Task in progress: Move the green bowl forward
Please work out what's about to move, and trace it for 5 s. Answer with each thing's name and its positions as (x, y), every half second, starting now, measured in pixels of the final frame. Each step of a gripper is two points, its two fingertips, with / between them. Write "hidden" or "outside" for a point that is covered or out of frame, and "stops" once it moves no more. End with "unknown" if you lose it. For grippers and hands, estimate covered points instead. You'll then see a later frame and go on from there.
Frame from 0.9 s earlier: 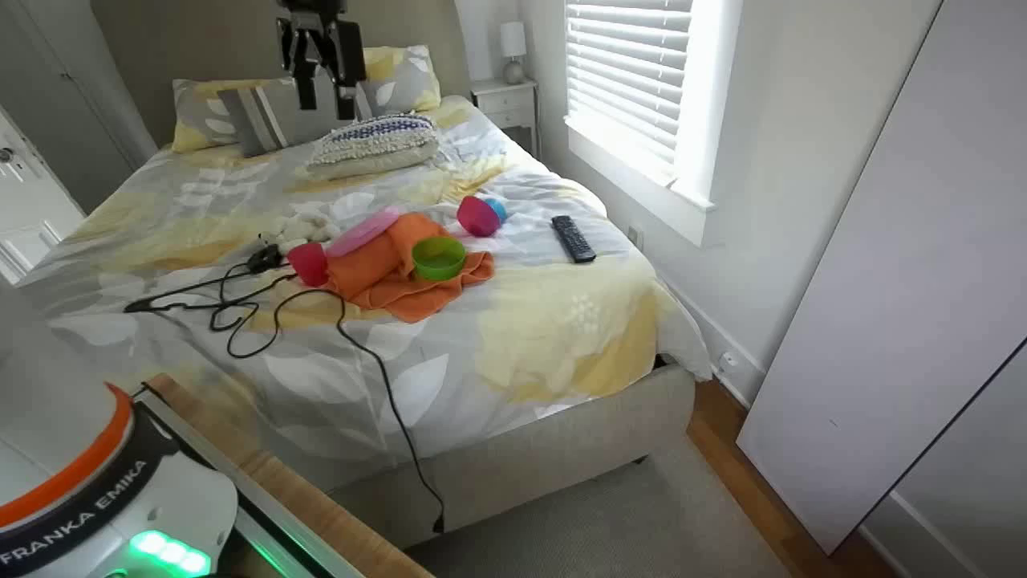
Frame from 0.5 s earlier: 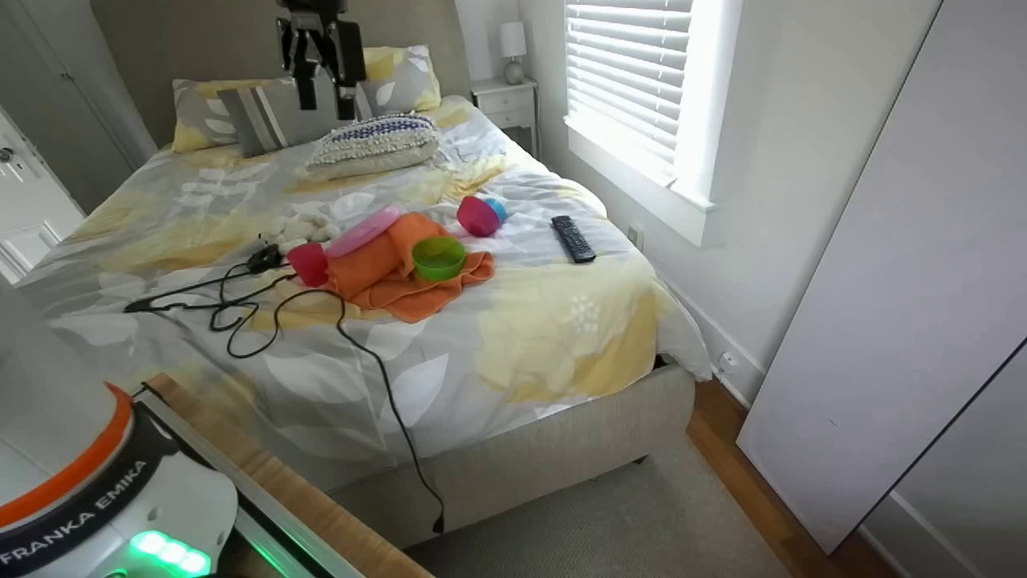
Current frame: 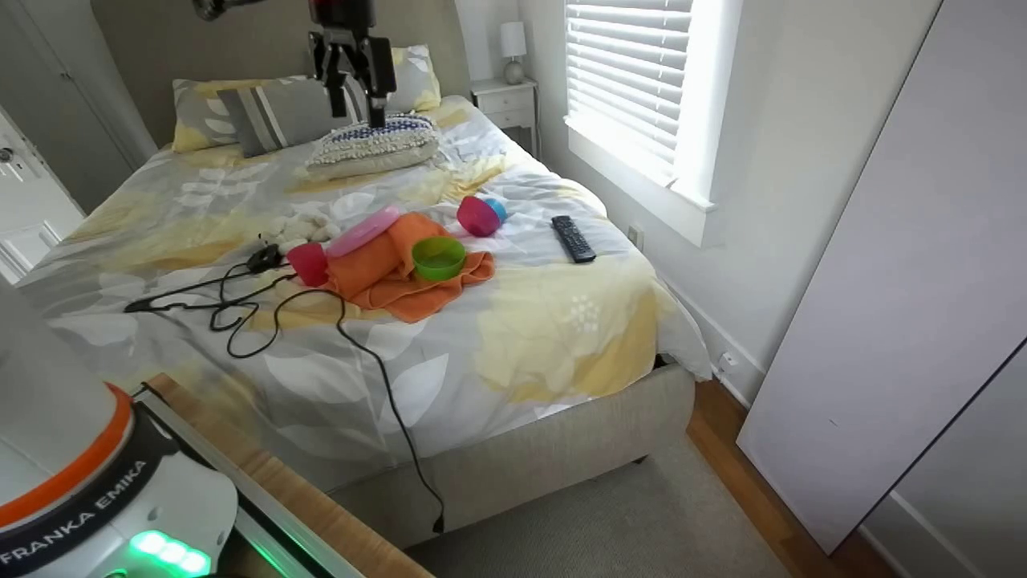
green bowl: (438, 258) (438, 258) (438, 258) (438, 258) (438, 258) (438, 258) (438, 258) (436, 257) (429, 251) (389, 248) (325, 249)
gripper: (378, 128)/(342, 119) (412, 188)/(379, 173) (417, 225)/(384, 211) (419, 224)/(386, 210) (433, 252)/(400, 238) (451, 268)/(421, 251) (459, 273)/(440, 261) (452, 268)/(450, 266) (450, 262)/(449, 262) (421, 257)/(420, 256) (343, 253)/(342, 253)

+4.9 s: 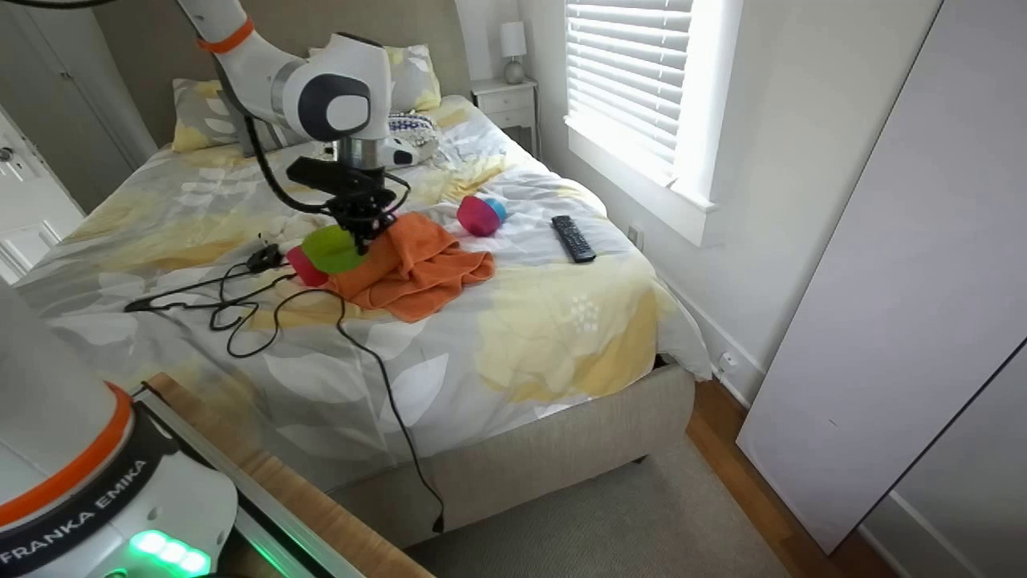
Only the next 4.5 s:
green bowl: (334, 249) (301, 251) (267, 253) (232, 260) (193, 284) (156, 308) (157, 325) (160, 334) stops
gripper: (364, 254)/(363, 254) (303, 252)/(302, 252) (291, 244)/(289, 244) (269, 255)/(267, 255) (223, 276)/(221, 276) (199, 304)/(197, 304) (196, 316)/(190, 316) (217, 308)/(180, 306) (218, 296)/(167, 290) (212, 285)/(170, 277)

